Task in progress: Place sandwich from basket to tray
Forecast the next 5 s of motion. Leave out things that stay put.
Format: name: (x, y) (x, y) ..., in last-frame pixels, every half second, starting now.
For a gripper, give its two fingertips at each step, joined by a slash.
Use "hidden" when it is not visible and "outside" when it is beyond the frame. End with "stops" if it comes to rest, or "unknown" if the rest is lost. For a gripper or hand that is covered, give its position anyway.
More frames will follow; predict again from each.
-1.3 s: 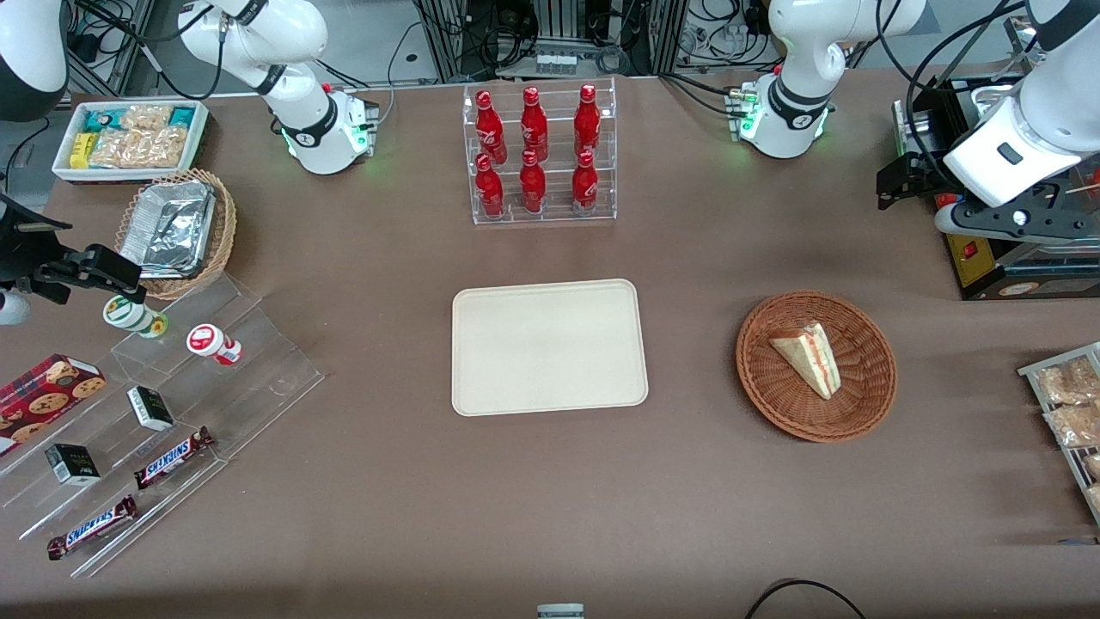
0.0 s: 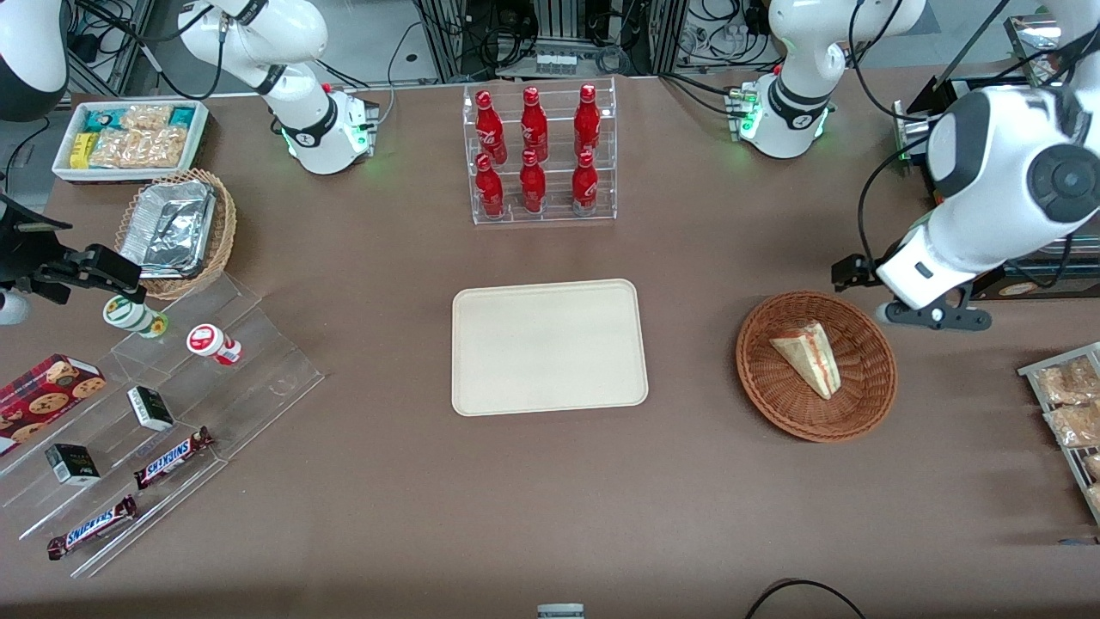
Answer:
wedge sandwich: (808, 358) (808, 358) (808, 358) (808, 358) (808, 358) (807, 357) (806, 357) (797, 354) (718, 338) (638, 337) (567, 344)
gripper: (839, 286)/(897, 291) (823, 316)/(877, 318) (820, 335)/(866, 318) (811, 344)/(849, 319) (798, 351)/(832, 324) (786, 355)/(821, 329) (793, 353)/(813, 338) (791, 337)/(803, 330) (712, 312)/(720, 310) (627, 308)/(635, 307) (561, 322)/(569, 322)

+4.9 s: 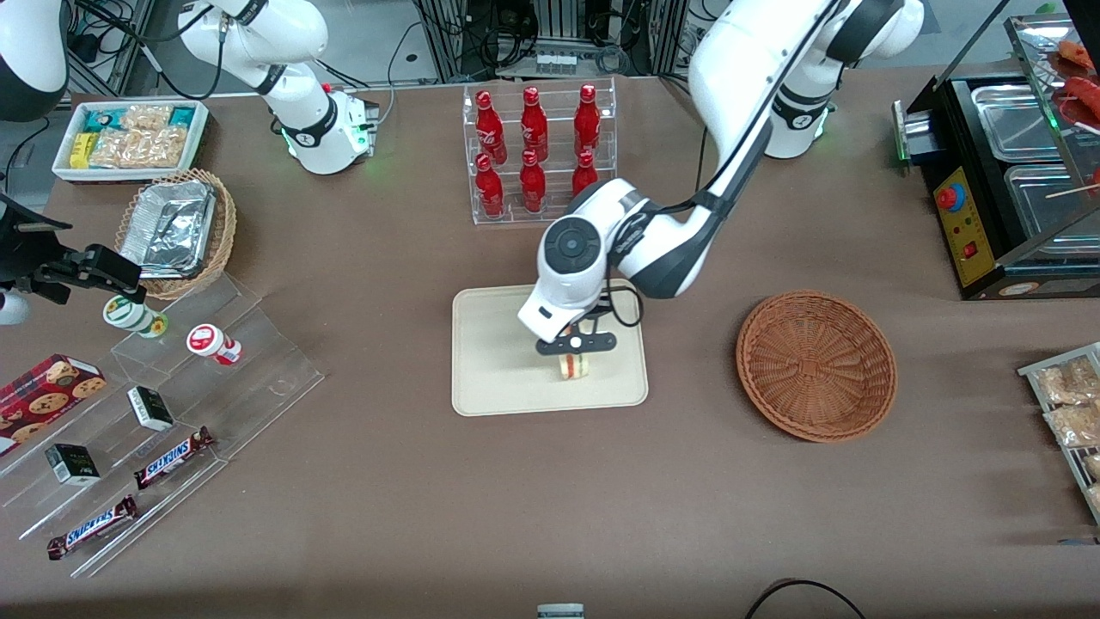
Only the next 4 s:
wedge sandwich: (571, 344) (546, 346) stops
gripper: (567, 321)/(575, 320) (540, 327)/(547, 327) (539, 327)/(546, 326) (536, 328)/(551, 326) (519, 332)/(565, 324) (543, 327)/(594, 321) (629, 322)/(686, 316) (715, 299)/(775, 302) (814, 264)/(877, 273)

